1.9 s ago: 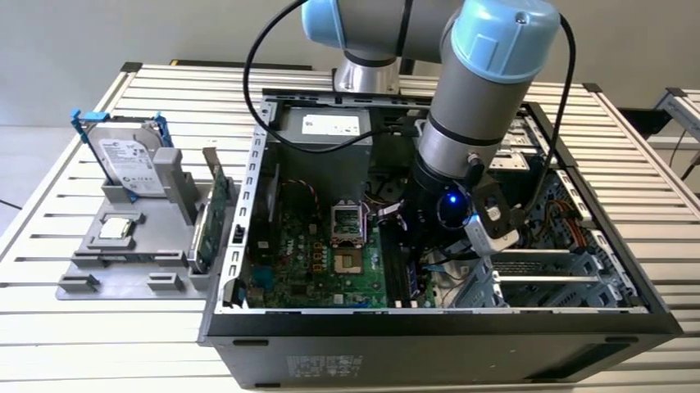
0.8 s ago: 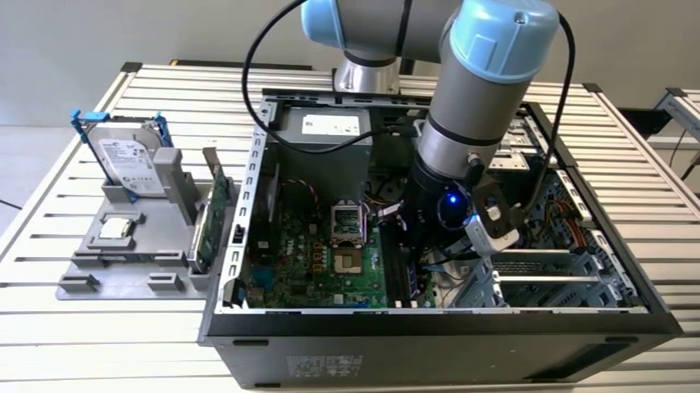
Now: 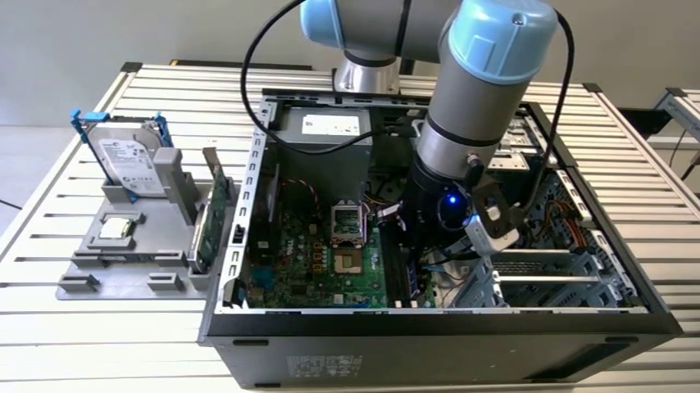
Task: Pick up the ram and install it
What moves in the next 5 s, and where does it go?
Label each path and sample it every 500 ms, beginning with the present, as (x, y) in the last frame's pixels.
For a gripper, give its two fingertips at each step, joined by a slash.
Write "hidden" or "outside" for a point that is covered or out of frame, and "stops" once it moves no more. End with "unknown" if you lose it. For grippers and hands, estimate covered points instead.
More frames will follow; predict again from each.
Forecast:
gripper: (411, 259)/(411, 259) (411, 260)/(411, 260) (411, 261)/(411, 261) (411, 261)/(411, 261) (442, 255)/(383, 255) (444, 252)/(384, 252) (448, 244)/(386, 243) (446, 242)/(390, 242) (416, 248)/(416, 248) stops

